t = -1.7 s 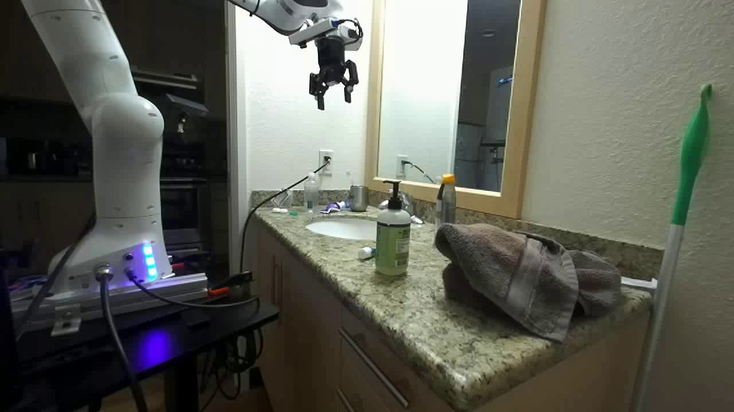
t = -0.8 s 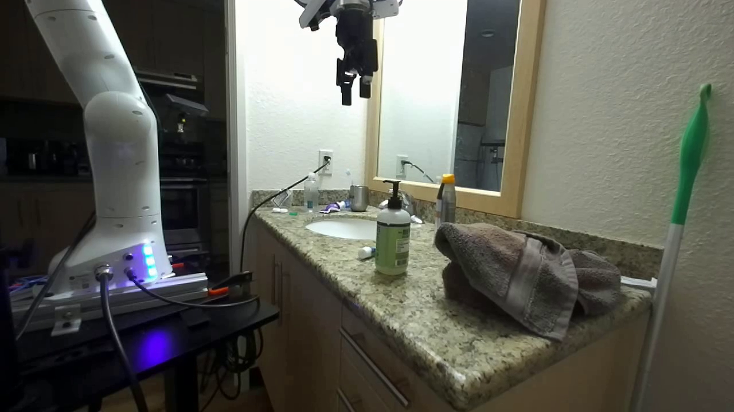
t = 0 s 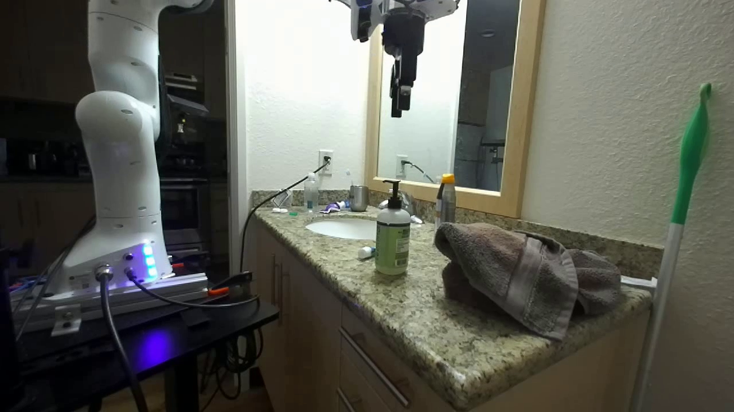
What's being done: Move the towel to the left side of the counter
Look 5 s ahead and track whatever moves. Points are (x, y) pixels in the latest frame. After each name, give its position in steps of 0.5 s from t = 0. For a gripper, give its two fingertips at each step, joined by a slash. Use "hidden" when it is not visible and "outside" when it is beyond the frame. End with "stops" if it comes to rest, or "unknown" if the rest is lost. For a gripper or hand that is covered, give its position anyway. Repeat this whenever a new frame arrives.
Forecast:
gray-brown towel: (525, 276) (525, 276) (525, 276) (525, 276) (525, 276) (525, 277) (524, 278) (518, 274) (504, 239) (492, 170) (447, 117)
gripper: (406, 110)/(397, 118) (424, 123)/(427, 126) (423, 149)/(438, 151) (424, 210)/(452, 208) (425, 218)/(456, 216) (438, 244)/(473, 241) (441, 253)/(462, 251) (439, 250)/(442, 250) (453, 181)/(455, 181) (490, 15)/(492, 15) outside

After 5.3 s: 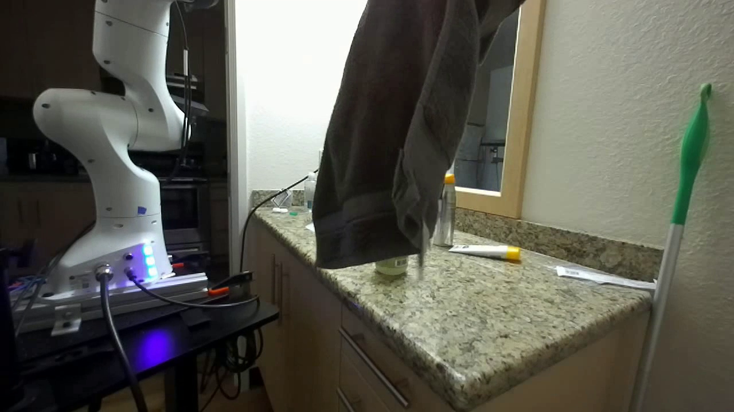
gray-brown towel: (400, 112) (448, 104) (467, 55) (422, 48) (396, 46) (376, 43) (359, 41) (388, 49) (380, 50) (370, 49) (381, 50)

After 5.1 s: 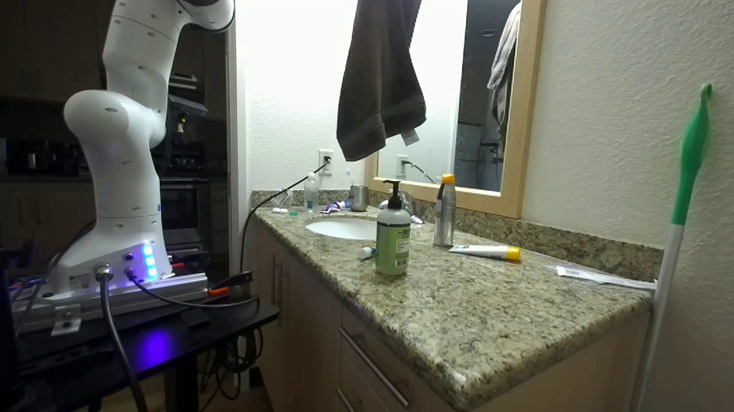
gray-brown towel: (382, 50) (369, 51) (384, 55) (388, 67) (392, 79) (395, 91) (389, 102) (394, 103) (398, 118) (401, 135) (406, 141)
gripper: outside outside outside outside outside (392, 9)/(392, 8) (392, 26)/(392, 25) (395, 19)/(395, 18) (406, 44)/(407, 43) (405, 56)/(406, 55) (415, 68)/(416, 67)

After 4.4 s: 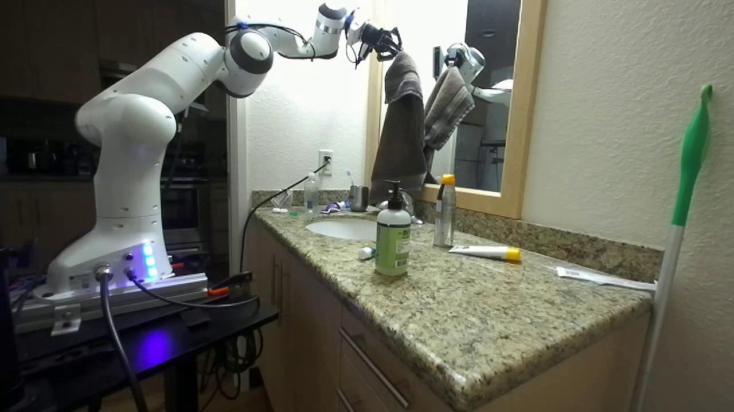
gray-brown towel: (400, 134) (405, 139) (410, 145) (413, 149) (411, 149) (409, 155) (409, 153) (398, 160) (382, 170) (375, 172) (378, 175)
gripper: (406, 56)/(407, 55) (410, 62)/(410, 61) (433, 73)/(434, 72) (430, 74)/(431, 73) (423, 81)/(424, 80) (418, 92)/(419, 91) (419, 82)/(420, 81) (409, 95)/(410, 94) (375, 102)/(376, 102) (369, 101)/(370, 101) (390, 111)/(392, 110)

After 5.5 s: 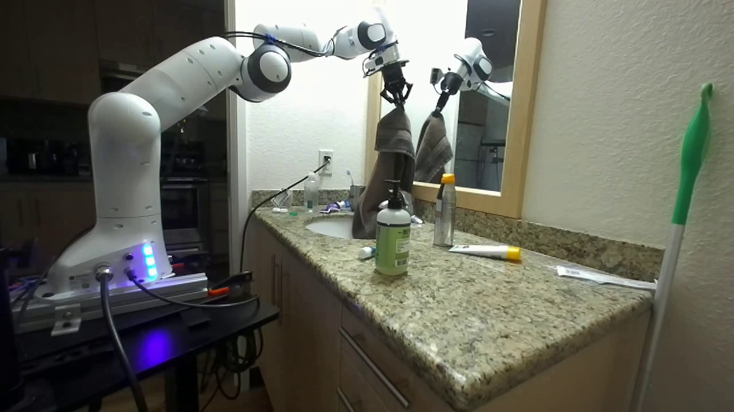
gray-brown towel: (387, 175) (390, 166) (404, 135) (421, 100) (433, 104) (445, 113) (462, 144) (459, 167) (461, 186) (475, 206) (483, 227)
gripper: (402, 112)/(403, 112) (402, 100)/(403, 100) (417, 62)/(418, 62) outside outside outside (471, 11)/(472, 11) (472, 61)/(472, 61) (481, 74)/(481, 75) (500, 90)/(499, 91) (492, 150)/(490, 151)

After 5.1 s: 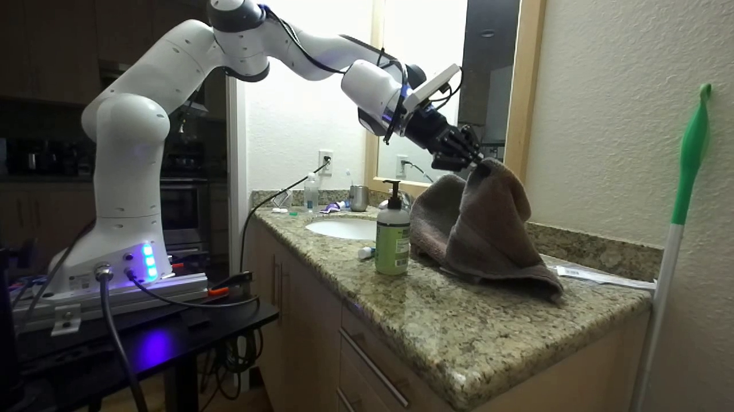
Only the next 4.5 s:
gray-brown towel: (483, 232) (481, 245) (483, 246) (489, 246) stops
green soap pump bottle: (392, 237) (391, 237) (385, 237) (402, 234) (460, 223) (493, 202) (489, 205) (469, 234) (464, 245) (464, 245)
gripper: (488, 171)/(487, 173) (470, 247)/(468, 249) (471, 255)/(460, 269) (492, 219)/(482, 248) (506, 206)/(513, 230) (513, 194)/(531, 213) (517, 198)/(536, 216) (516, 201)/(535, 219) (515, 199)/(531, 219) (517, 187)/(528, 212)

